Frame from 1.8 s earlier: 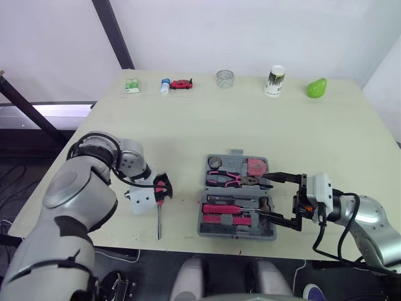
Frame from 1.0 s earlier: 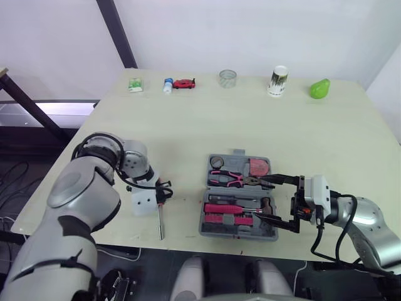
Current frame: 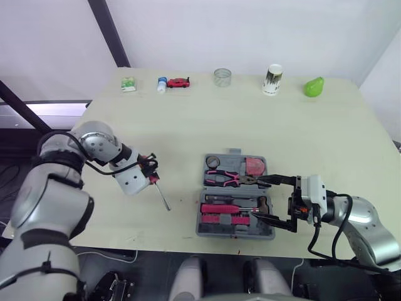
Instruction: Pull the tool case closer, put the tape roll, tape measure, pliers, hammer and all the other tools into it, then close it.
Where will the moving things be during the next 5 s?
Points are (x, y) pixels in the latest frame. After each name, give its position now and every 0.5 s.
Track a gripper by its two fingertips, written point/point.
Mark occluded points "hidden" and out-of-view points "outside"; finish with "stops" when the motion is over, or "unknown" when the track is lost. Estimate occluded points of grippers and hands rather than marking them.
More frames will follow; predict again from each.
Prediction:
red-handled screwdriver: (154, 179) (151, 173) (148, 167) (147, 176) (153, 202) (155, 208) (157, 206) (157, 205) (156, 205) (152, 199) (184, 193)
left gripper: (154, 169)/(147, 173) (154, 166)/(148, 171) (153, 163)/(149, 170) (153, 173)/(149, 179) (160, 196)/(154, 198) (169, 198)/(151, 198) (173, 203)/(150, 201) (169, 204)/(151, 202) (162, 204)/(152, 203) (158, 199)/(150, 197) (188, 196)/(183, 190)
right gripper: (257, 178)/(251, 213) (257, 176)/(251, 210) (258, 174)/(252, 208) (264, 172)/(258, 205) (272, 171)/(266, 204) (271, 174)/(266, 207) (271, 176)/(266, 209) (271, 177)/(267, 211) (272, 179)/(269, 213) (272, 180)/(269, 214) (276, 180)/(272, 214)

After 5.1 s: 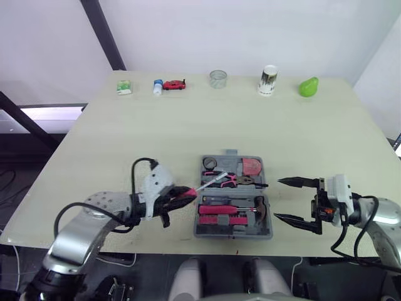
red-handled screwdriver: (192, 192) (221, 215) (229, 225) (233, 232) (235, 231) (233, 230) stops
left gripper: (196, 196)/(191, 189) (219, 220)/(218, 212) (227, 230)/(226, 221) (232, 236)/(231, 227) (236, 236)/(234, 224) (235, 235)/(233, 221) (233, 225)/(233, 213) (237, 221)/(236, 218) (238, 227)/(237, 224) (232, 216)/(232, 212) (223, 204)/(223, 200)
right gripper: (278, 181)/(273, 214) (290, 191)/(285, 225) (293, 194)/(289, 228) (298, 200)/(296, 236) (298, 199)/(295, 235) (297, 199)/(294, 234) (297, 198)/(293, 234) (298, 197)/(293, 232) (297, 197)/(293, 232) (292, 193)/(286, 223) (283, 190)/(278, 214)

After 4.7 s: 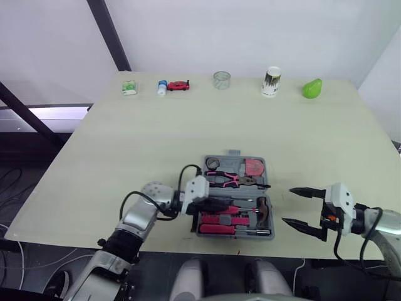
red-handled screwdriver: (232, 230) (231, 230) (230, 231) (229, 231) (231, 232) (232, 234) (226, 242) (228, 245) stops
grey tool case: (236, 197) (235, 197) (234, 197) (233, 198) (234, 198) (234, 199) (230, 207) (231, 209) stops
black tape roll: (212, 162) (212, 163) (211, 163) (210, 164) (209, 165) (209, 166) (205, 171) (206, 172) stops
pink tape measure: (254, 167) (254, 167) (253, 167) (252, 167) (252, 167) (251, 168) (249, 174) (250, 175) stops
pink and black pliers: (230, 179) (229, 180) (228, 180) (227, 180) (227, 181) (227, 182) (224, 188) (225, 190) stops
red-handled hammer: (235, 209) (234, 209) (233, 210) (232, 210) (233, 211) (234, 213) (229, 220) (231, 223) stops
red bit holder: (225, 219) (224, 220) (224, 220) (223, 221) (224, 222) (225, 223) (219, 231) (221, 234) stops
thin tester screwdriver: (227, 199) (227, 199) (226, 199) (225, 199) (226, 201) (226, 202) (222, 209) (223, 211) stops
left gripper: (229, 208)/(229, 203) (219, 202)/(219, 198) (209, 196)/(209, 193) (200, 190)/(200, 187) (201, 192)/(201, 190) (203, 194)/(203, 193) (199, 201)/(199, 199) (200, 203)/(200, 201) (202, 202)/(201, 200) (203, 204)/(203, 203) (205, 217)/(204, 215)
right gripper: (289, 190)/(281, 218) (280, 191)/(276, 211) (270, 191)/(271, 204) (261, 192)/(266, 196) (261, 193)/(266, 196) (261, 193)/(266, 196) (258, 200)/(262, 203) (259, 202)/(264, 204) (261, 202)/(265, 205) (262, 200)/(265, 203) (265, 189)/(263, 194)

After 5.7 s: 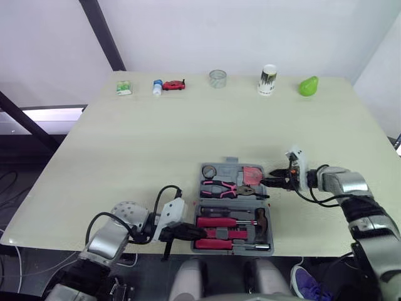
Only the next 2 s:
grey tool case: (233, 210) (230, 208) (228, 208) (229, 221) (230, 230)
left gripper: (207, 235)/(206, 233) (206, 236)/(205, 233) (201, 237)/(200, 235) (176, 222)/(172, 213) (159, 209)/(153, 196)
right gripper: (268, 173)/(260, 181) (252, 170)/(252, 175) (246, 168)/(250, 173) (267, 182)/(266, 198) (282, 192)/(277, 216)

